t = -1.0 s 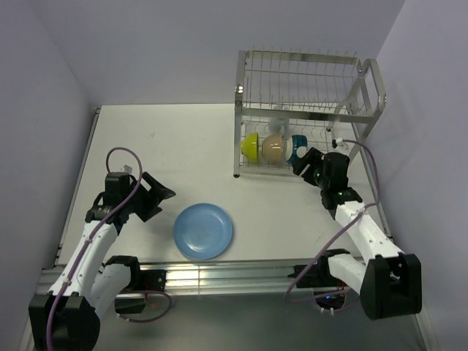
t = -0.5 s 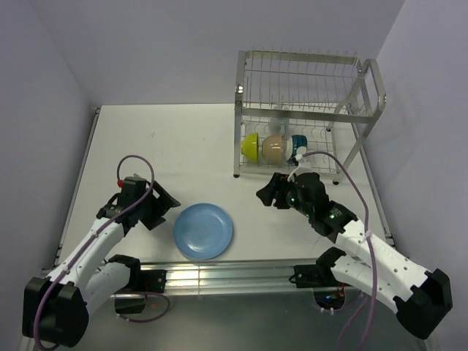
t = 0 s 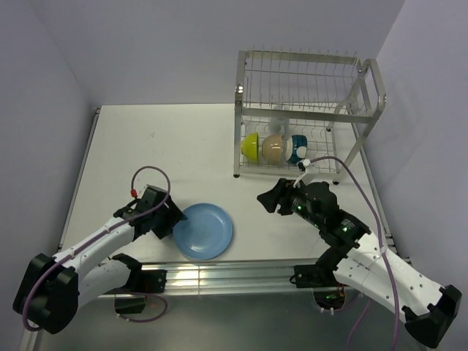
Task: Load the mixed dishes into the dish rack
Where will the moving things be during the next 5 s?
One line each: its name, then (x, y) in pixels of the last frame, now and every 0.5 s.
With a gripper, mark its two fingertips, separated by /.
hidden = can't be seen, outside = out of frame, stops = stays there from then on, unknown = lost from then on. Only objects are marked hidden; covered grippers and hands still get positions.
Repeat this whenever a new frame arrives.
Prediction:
blue plate: (203, 231) (212, 211) (211, 212) (215, 210) (221, 206) (226, 177) (246, 130) (290, 66) (314, 35) (322, 32) (315, 41)
robot's left gripper: (172, 230)/(185, 218) (188, 223)/(189, 222) (188, 222)/(188, 222) (191, 221)/(191, 221) (197, 222)/(197, 222) (192, 218)/(205, 208) (187, 205)/(195, 201) (199, 208)/(212, 202) (200, 210)/(215, 204) (205, 213)/(222, 208) (206, 209)/(223, 205)
robot's right gripper: (258, 196)/(271, 196) (262, 200)/(276, 199) (253, 205)/(266, 205) (234, 211)/(246, 211) (234, 208)/(236, 208) (232, 198)/(235, 198) (259, 132)/(264, 131) (322, 57)/(328, 59) (329, 40)/(334, 41) (335, 38)/(340, 38) (328, 45)/(333, 46)

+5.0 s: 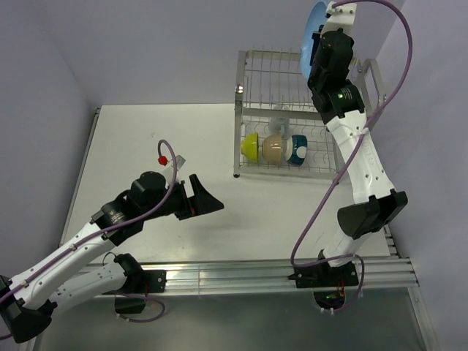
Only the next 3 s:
blue plate: (314, 41) (316, 50) (309, 62) stops
robot's right gripper: (328, 44)/(333, 45) (328, 53)/(333, 54) (313, 63)/(318, 64) (296, 77)/(315, 77) (299, 79)/(329, 82) (301, 89)/(333, 92) (302, 111)/(336, 115)

